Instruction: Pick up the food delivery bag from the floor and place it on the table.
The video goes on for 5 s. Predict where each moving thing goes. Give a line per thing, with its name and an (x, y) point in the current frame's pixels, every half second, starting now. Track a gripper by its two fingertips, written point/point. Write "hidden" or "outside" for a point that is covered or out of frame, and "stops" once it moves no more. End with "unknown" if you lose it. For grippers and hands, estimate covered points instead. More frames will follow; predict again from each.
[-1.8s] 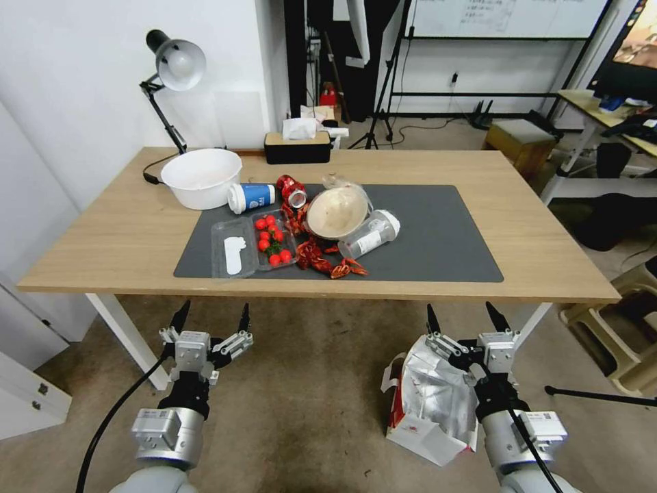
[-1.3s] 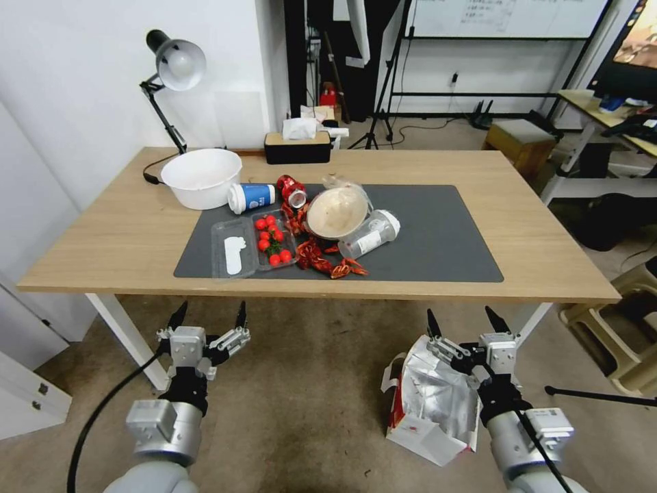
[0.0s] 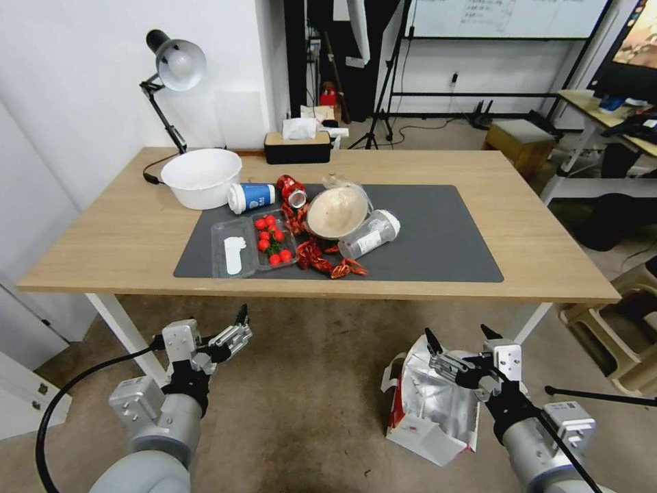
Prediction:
red and white food delivery bag: (433, 402) (435, 399) (437, 397) (438, 395) (440, 392) (441, 389) (443, 387) (446, 384) (448, 381) (450, 378) (452, 375)

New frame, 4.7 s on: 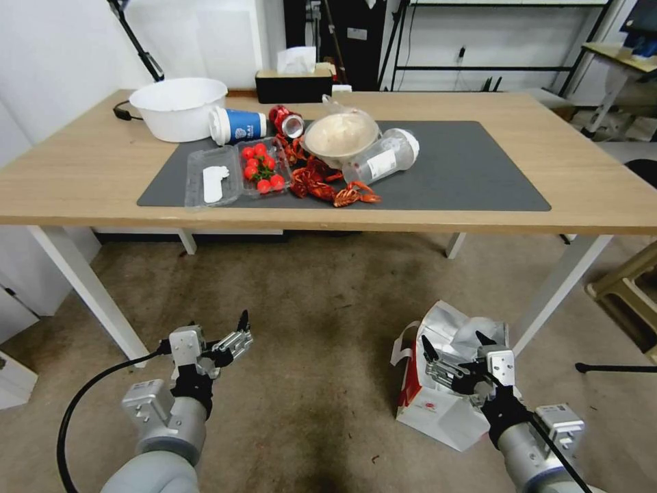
red and white food delivery bag: (451, 377) (453, 374) (455, 371) (458, 368) (462, 364) (466, 360) (469, 356) (472, 352) stops
robot's right gripper: (477, 333)/(424, 337) (477, 334)/(425, 338) (477, 335)/(425, 339) (477, 336)/(425, 340) (477, 336)/(425, 340) (477, 336)/(425, 341) (476, 337)/(425, 342) (476, 338)/(424, 343) (476, 338)/(424, 343) (489, 331)/(437, 335) (548, 300)/(495, 303)

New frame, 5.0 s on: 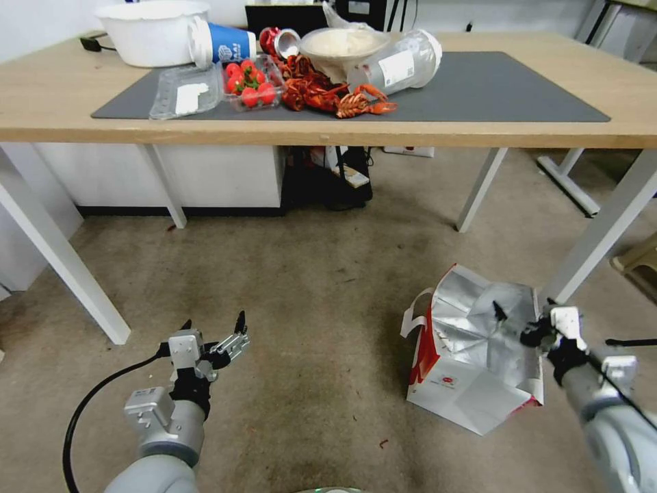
red and white food delivery bag: (475, 349) (475, 349) (475, 349) (475, 349) (477, 349) (483, 347) (472, 370) (472, 390) (464, 395) (459, 401) (458, 406)
robot's right gripper: (548, 300)/(495, 303) (564, 285)/(514, 286) (558, 298)/(511, 297) (538, 302)/(505, 301) (525, 304)/(518, 304) (510, 290)/(509, 290) (470, 283)/(469, 283) (461, 299)/(461, 299) (471, 295)/(471, 295) (482, 294)/(482, 294) (487, 303)/(487, 303)

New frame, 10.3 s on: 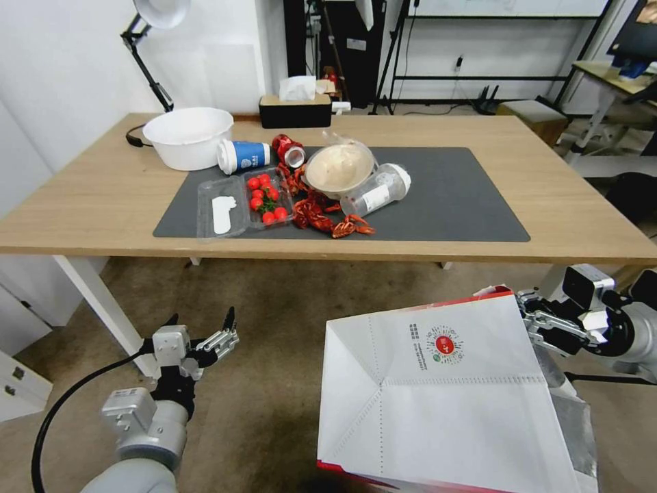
red and white food delivery bag: (452, 411) (452, 410) (452, 409) (452, 409) (451, 410) (451, 411) (451, 411) (450, 403) (446, 369) (448, 303) (471, 237)
robot's right gripper: (478, 308)/(478, 308) (478, 308)/(478, 309) (476, 309)/(476, 309) (477, 308)/(477, 308) (476, 309)/(477, 309) (476, 309)/(476, 310) (476, 309)/(476, 309) (476, 305)/(476, 305) (472, 267)/(472, 267) (502, 193)/(502, 193) (540, 98)/(540, 98)

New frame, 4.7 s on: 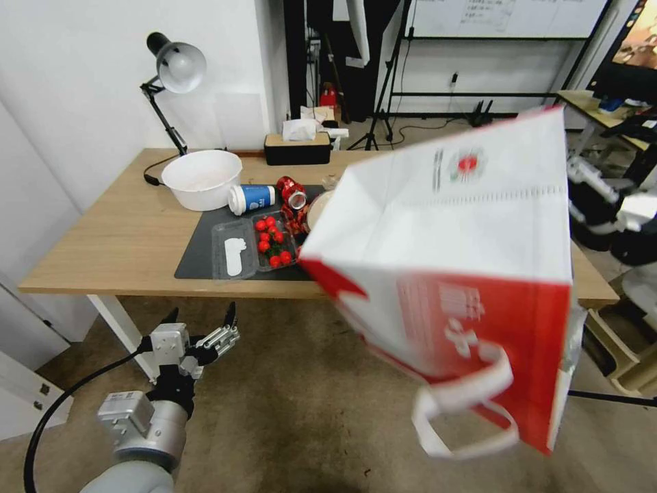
red and white food delivery bag: (452, 267) (487, 210) (506, 187) (512, 190) (514, 193) (518, 191) (517, 191) (513, 189) (501, 185) (490, 186) (490, 186)
robot's right gripper: (516, 138)/(516, 138) (570, 77)/(570, 77) (602, 63)/(602, 63) (590, 82)/(590, 82) (592, 91)/(592, 91) (592, 106)/(592, 106) (591, 119)/(591, 119) (598, 123)/(595, 117) (609, 127)/(592, 106) (600, 140)/(575, 113) (589, 140)/(555, 123)

